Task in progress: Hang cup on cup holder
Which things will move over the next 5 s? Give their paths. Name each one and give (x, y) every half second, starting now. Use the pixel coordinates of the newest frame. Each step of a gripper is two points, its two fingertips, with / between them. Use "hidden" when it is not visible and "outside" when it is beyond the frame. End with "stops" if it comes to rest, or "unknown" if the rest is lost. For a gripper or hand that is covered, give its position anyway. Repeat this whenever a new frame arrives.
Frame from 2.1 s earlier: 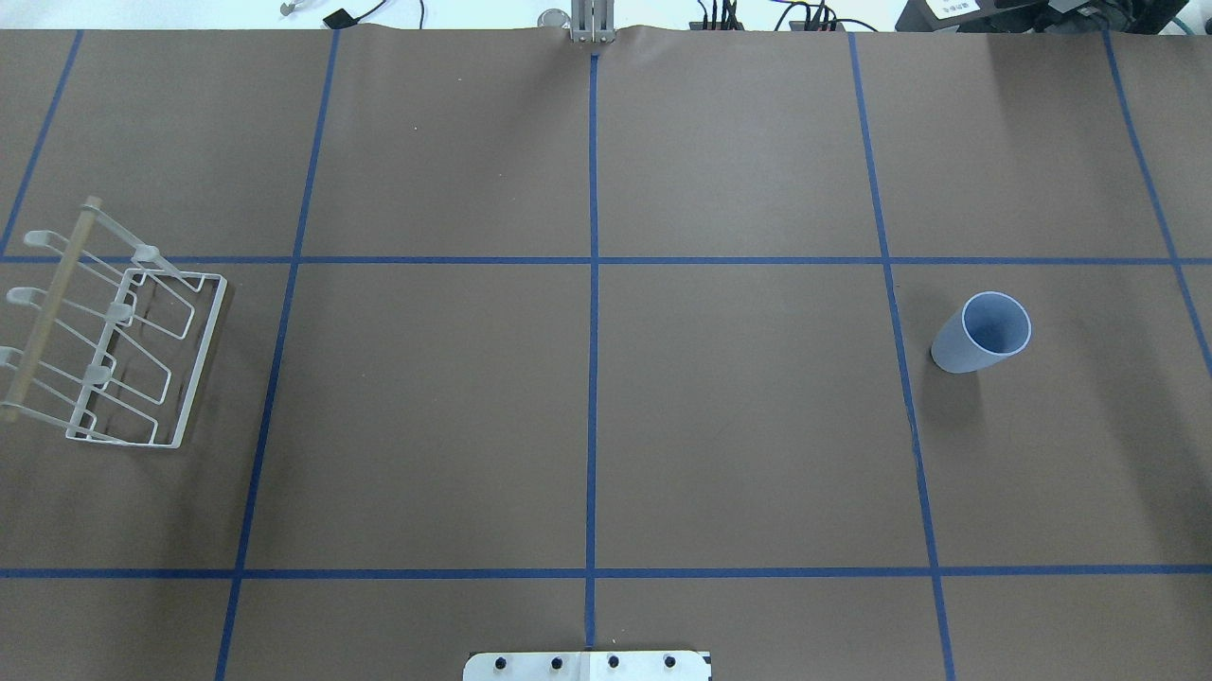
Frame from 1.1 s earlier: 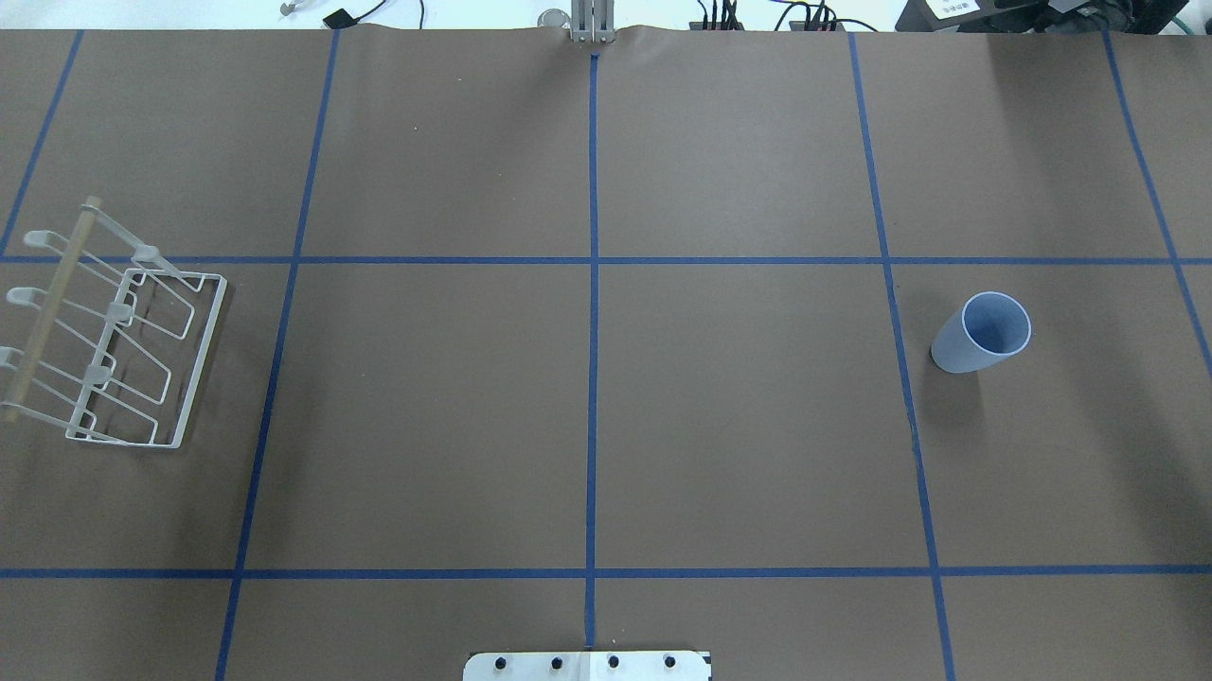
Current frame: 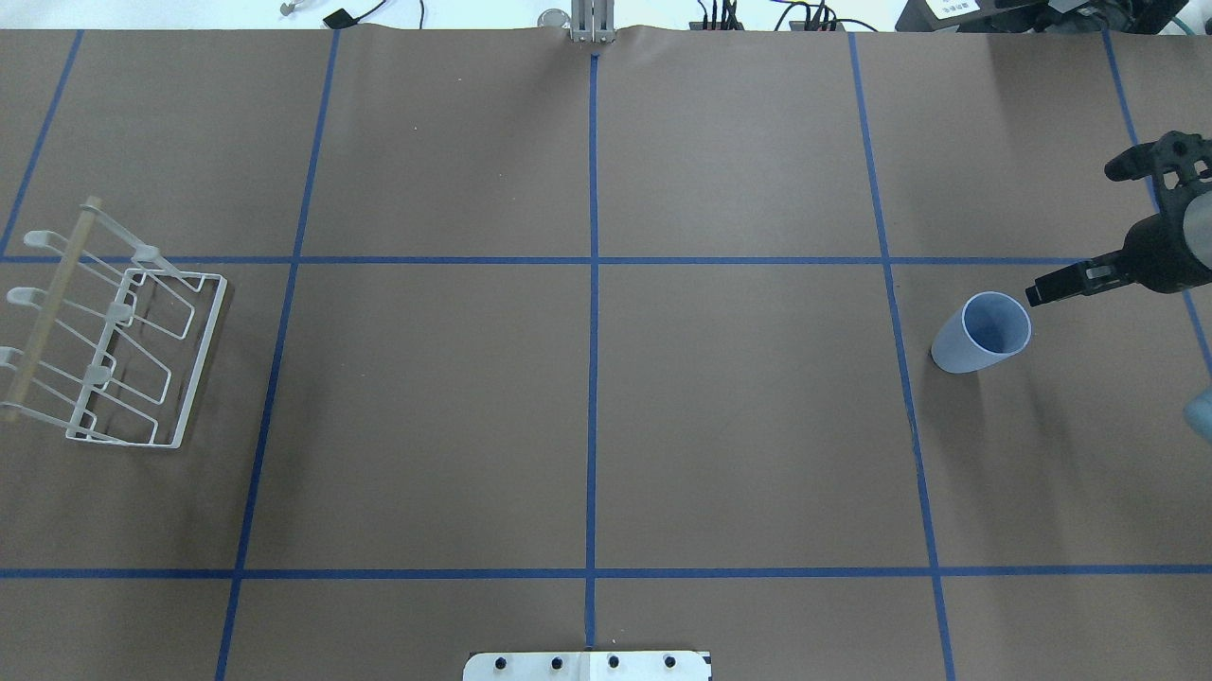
light blue cup: (981, 333) (981, 333) (975, 334) (964, 306) (948, 246) (929, 220) (937, 226) (924, 262) (866, 300) (784, 329) (705, 367)
robot's left gripper: outside outside outside outside outside outside (12, 103)/(31, 108) (208, 160)/(217, 129) (401, 280)/(415, 215) (495, 393)/(523, 332) (530, 446)/(563, 390)
robot's right gripper: (1029, 297)/(1091, 282) (996, 320)/(1050, 305) (1002, 328)/(1010, 325) (1006, 301)/(1009, 300) (983, 245)/(985, 245) (966, 221)/(968, 222) (978, 230)/(978, 231) (960, 266)/(960, 266) (876, 289)/(874, 289) (768, 324)/(766, 324) (678, 418)/(677, 417)

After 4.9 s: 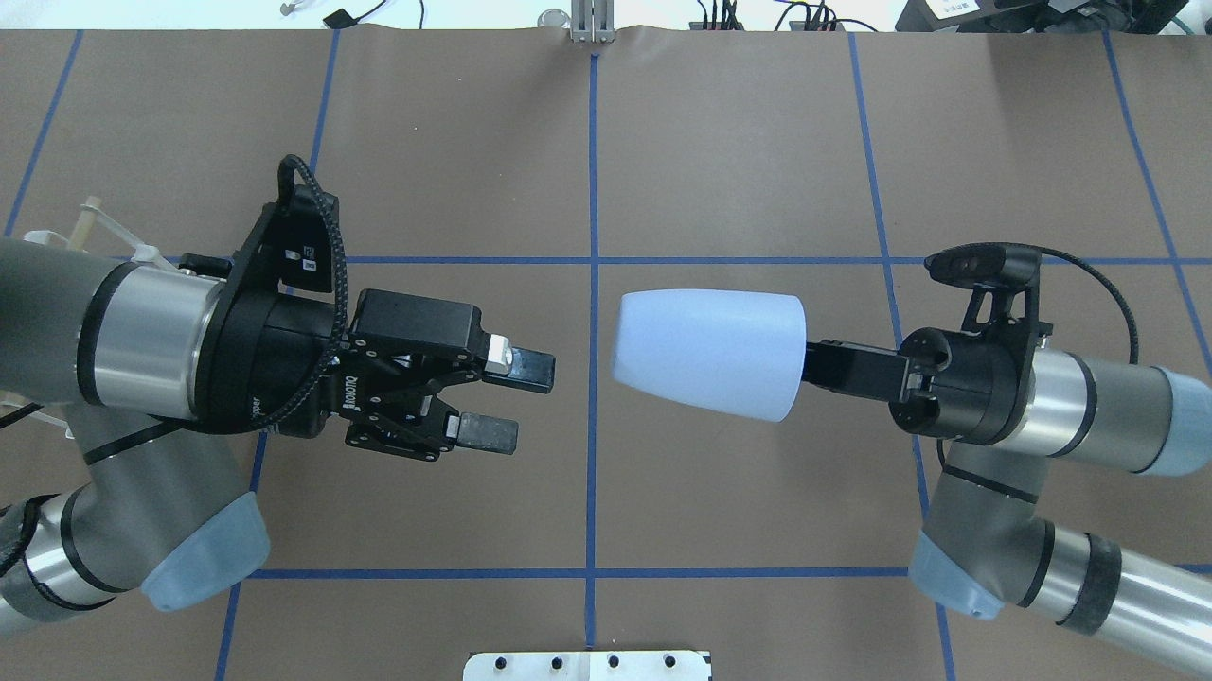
light blue cup: (712, 354) (653, 459) (646, 471) (637, 473) (630, 468) (629, 467) (626, 464) (621, 458) (561, 361) (452, 260) (342, 196)
robot's left gripper: (529, 446)/(562, 390) (529, 448)/(562, 392) (528, 450)/(561, 395) (541, 465)/(575, 410) (546, 472)/(580, 418) (557, 471)/(586, 428) (561, 471)/(585, 435) (550, 455)/(572, 417) (487, 353)/(502, 310) (396, 269)/(416, 234) (289, 185)/(317, 156)
robot's right gripper: (686, 405)/(685, 404) (673, 455)/(671, 454) (670, 454)/(668, 453) (665, 457)/(663, 455) (658, 452)/(656, 450) (656, 451)/(654, 449) (670, 446)/(660, 437) (759, 404)/(731, 387) (796, 298)/(808, 302) (877, 212)/(918, 228) (982, 192)/(1042, 201)

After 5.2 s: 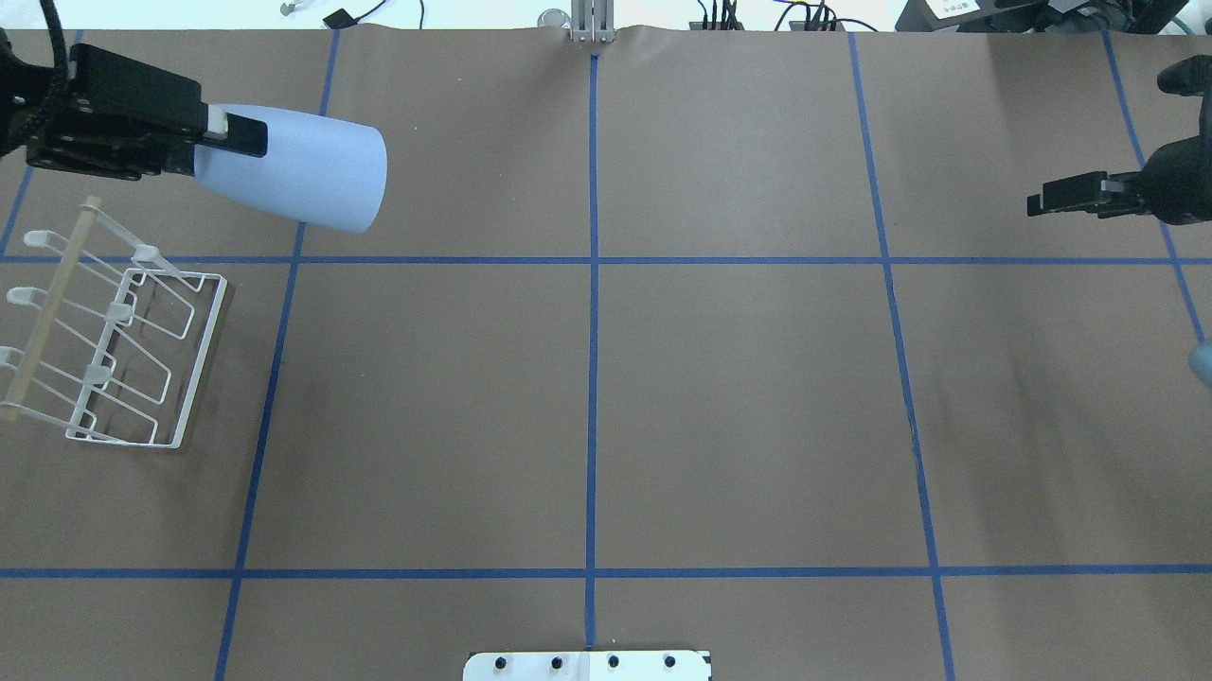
light blue cup: (294, 168) (205, 173) (169, 180) (141, 187) (113, 193) (116, 201) (128, 208) (137, 226) (143, 254) (160, 270) (178, 281)
robot's left gripper: (243, 167)/(275, 143) (145, 159)/(192, 153) (69, 157)/(129, 170) (3, 175)/(71, 199) (38, 168)/(101, 189) (82, 177)/(140, 196) (81, 185)/(139, 205) (85, 196)/(143, 216) (93, 222)/(148, 242) (111, 242)/(165, 261) (125, 246)/(180, 266)
robot's right gripper: (1029, 208)/(1095, 210) (1148, 254)/outside outside outside stops

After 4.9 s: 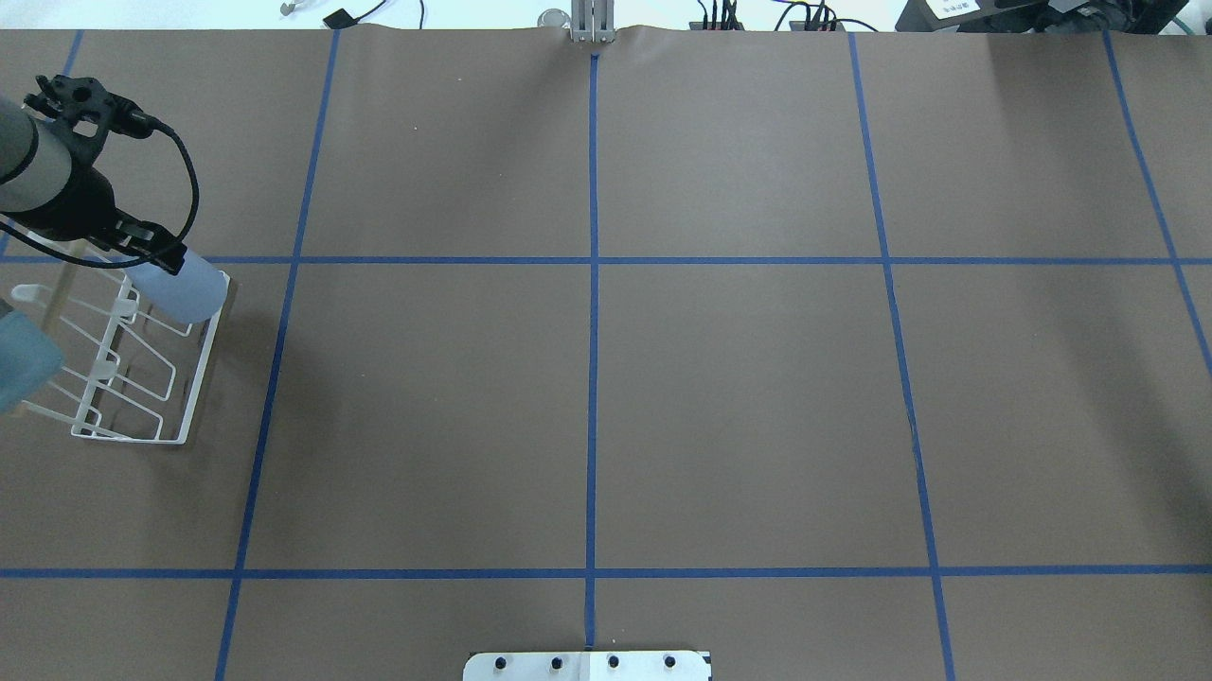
robot's left gripper: (124, 247)/(179, 267) (112, 228)/(185, 256) (2, 160)/(80, 195) outside outside outside outside outside outside stops

